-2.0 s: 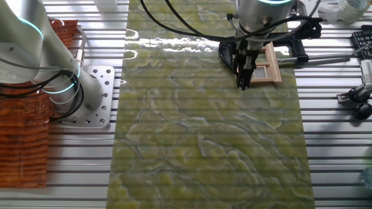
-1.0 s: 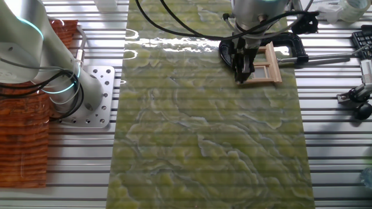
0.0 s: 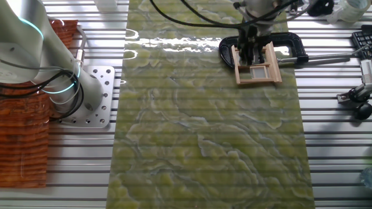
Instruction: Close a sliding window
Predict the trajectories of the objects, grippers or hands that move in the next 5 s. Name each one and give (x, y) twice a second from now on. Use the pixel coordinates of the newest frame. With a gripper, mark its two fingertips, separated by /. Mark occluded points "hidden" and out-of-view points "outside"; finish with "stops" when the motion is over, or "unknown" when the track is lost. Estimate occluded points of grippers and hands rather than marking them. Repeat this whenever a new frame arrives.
gripper: (244, 62)/(244, 62) (249, 56)/(249, 56) (253, 48)/(253, 48) (258, 45)/(258, 45) (262, 40)/(262, 40) (262, 41)/(262, 41) (261, 44)/(261, 44) (260, 47)/(260, 47) (253, 45)/(253, 45) (253, 50)/(253, 50) (251, 53)/(251, 53)

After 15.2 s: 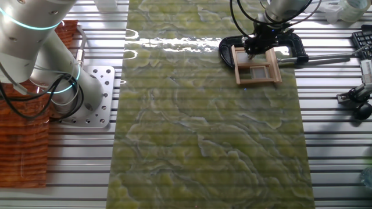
wooden sliding window sash with translucent pane: (244, 56) (245, 56) (246, 56) (248, 56) (250, 56) stops
gripper: (249, 58)/(249, 58) (250, 58)/(250, 58) (251, 57)/(251, 57) (254, 57)/(254, 57) (260, 59)/(260, 59) (266, 55)/(266, 55) (250, 58)/(250, 58) (244, 60)/(244, 60) (246, 59)/(246, 59) (246, 57)/(246, 57) (244, 60)/(244, 60)

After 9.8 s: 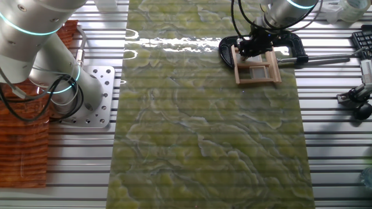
gripper: (242, 60)/(242, 60) (244, 59)/(244, 59) (246, 59)/(246, 59) (247, 60)/(247, 60) (248, 59)/(248, 59) (248, 58)/(248, 58) (248, 58)/(248, 58) (248, 58)/(248, 58) (248, 56)/(248, 56) (242, 47)/(242, 47) (237, 42)/(237, 42)

